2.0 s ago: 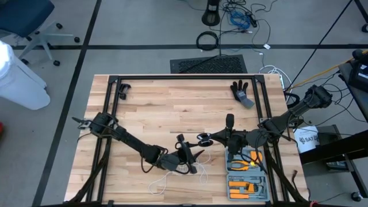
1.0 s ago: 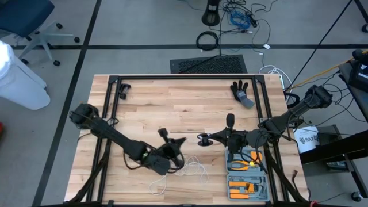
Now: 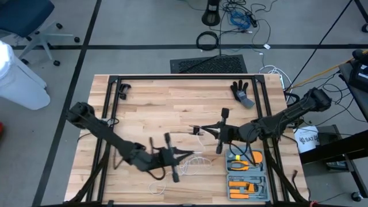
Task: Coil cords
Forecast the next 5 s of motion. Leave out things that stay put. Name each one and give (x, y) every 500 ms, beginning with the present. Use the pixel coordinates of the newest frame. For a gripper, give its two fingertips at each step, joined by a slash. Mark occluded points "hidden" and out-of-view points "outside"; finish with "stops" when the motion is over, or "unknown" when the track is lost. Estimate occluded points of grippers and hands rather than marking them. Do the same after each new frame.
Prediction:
black spool: (196, 131) (195, 130) (207, 144) (211, 147) (209, 141) (206, 138) stops
robot's left gripper: (194, 152)/(194, 152) (199, 151)/(199, 151) (190, 147)/(190, 147) (179, 145)/(180, 150) (180, 144)/(182, 150) (188, 143)/(190, 148) (200, 149)/(202, 155) (199, 144)/(204, 155) (200, 141)/(204, 148) (201, 148)/(202, 148) (188, 154)/(188, 155)
robot's right gripper: (201, 127)/(201, 127) (201, 127)/(201, 127) (213, 142)/(213, 142) (216, 139)/(216, 139) (212, 138)/(212, 138) stops

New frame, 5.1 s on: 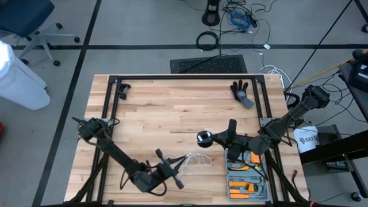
black spool: (205, 139) (205, 140) (202, 139) (200, 140) (199, 143) (199, 143) (198, 142) (199, 143) (199, 144) (199, 144) (196, 147)
robot's left gripper: (186, 156)/(187, 157) (180, 154)/(185, 162) (176, 151)/(182, 160) (185, 169)/(187, 179) (183, 162)/(186, 172) (187, 150)/(191, 159) (192, 143)/(194, 153) (196, 146)/(197, 154) (197, 149)/(197, 149) (197, 150)/(197, 150) (194, 153)/(194, 153)

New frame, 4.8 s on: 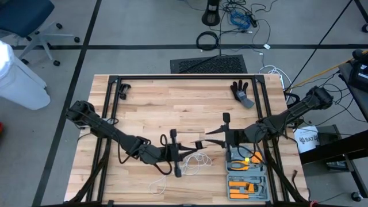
black spool: (199, 145) (191, 151) (183, 161) (176, 166) (173, 168) (173, 168) (173, 168) (172, 167) (172, 165) (172, 165) (169, 171)
white cord: (183, 168) (183, 168) (182, 168) (180, 168) (178, 168) stops
robot's left gripper: (196, 151)/(196, 151) (188, 156)/(188, 157) (179, 166)/(179, 166) (171, 174)/(171, 174) (169, 174)/(169, 174) (168, 174)/(168, 174) (168, 174)/(168, 174) (169, 174)/(169, 174) (169, 171)/(169, 171) (168, 171)/(168, 171) (165, 177)/(165, 177)
robot's right gripper: (206, 139)/(206, 134) (211, 145)/(210, 136) (191, 164)/(190, 152) (188, 166)/(187, 156) (188, 171)/(185, 161) (183, 166)/(182, 162) (189, 168)/(189, 165) (188, 177)/(185, 167) (180, 179)/(177, 169) (178, 176)/(177, 171) (186, 167)/(186, 167)

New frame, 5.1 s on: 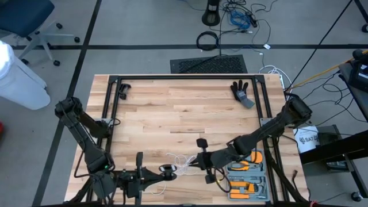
black spool: (168, 172) (168, 172) (175, 177) (181, 183) (183, 188) (186, 192) (186, 191) (185, 188) (181, 181) (179, 181) (177, 183)
robot's left gripper: (164, 178)/(164, 179) (163, 180)/(163, 180) (170, 179)/(170, 180) (179, 185)/(179, 185) (181, 192)/(181, 192) (180, 196)/(179, 196) (179, 199)/(179, 199) (179, 193)/(179, 193) (174, 186)/(174, 186) (173, 187)/(173, 187) (170, 189)/(170, 190)
robot's right gripper: (189, 165)/(189, 165) (196, 172)/(196, 172) (195, 178)/(195, 178) (188, 176)/(188, 176) (180, 174)/(180, 174) (179, 174)/(179, 174) (180, 174)/(180, 174) (191, 176)/(189, 171) (191, 178)/(190, 172) (184, 180)/(182, 170) (182, 175)/(181, 169)

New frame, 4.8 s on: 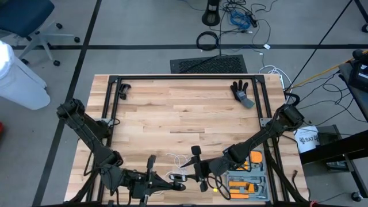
black spool: (178, 182) (176, 183) (176, 182) (176, 182) (176, 181) (176, 181) (175, 182) (176, 178) (176, 174) (178, 175) (181, 181)
robot's left gripper: (172, 188)/(172, 188) (170, 189)/(170, 190) (170, 190)/(170, 190) (170, 189)/(170, 189) (170, 188)/(170, 188) (170, 188)/(170, 188) (170, 188)/(170, 188) (169, 188)/(169, 188) (170, 181)/(170, 181) (173, 175)/(173, 175) (175, 180)/(175, 180)
robot's right gripper: (182, 176)/(181, 168) (182, 174)/(182, 170) (184, 179)/(182, 170) (183, 174)/(182, 165) (183, 172)/(182, 163) (182, 172)/(182, 164) (183, 169)/(183, 169) (192, 171)/(192, 171) (202, 183)/(202, 183) (204, 188)/(204, 188) (207, 190)/(207, 190)

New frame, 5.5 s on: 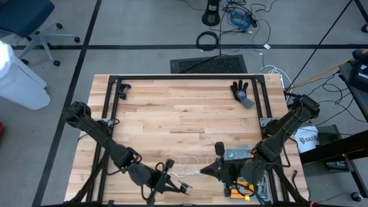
black spool: (183, 188) (185, 187) (185, 191) (186, 196) (185, 197) (180, 193) (174, 185) (175, 181) (175, 176) stops
robot's left gripper: (179, 192)/(179, 192) (180, 189)/(180, 189) (181, 193)/(181, 193) (179, 202)/(179, 202) outside (174, 198)/(174, 198) (168, 190)/(168, 190) (169, 187)/(169, 187) (170, 183)/(170, 183) stops
robot's right gripper: (201, 172)/(201, 172) (201, 178)/(201, 178) (192, 174)/(192, 174) (184, 170)/(184, 170) (185, 177)/(185, 177) (194, 177)/(194, 177) (195, 181)/(194, 173) (184, 178)/(183, 168) (183, 175)/(183, 165) (182, 175)/(182, 167) (184, 182)/(182, 174)

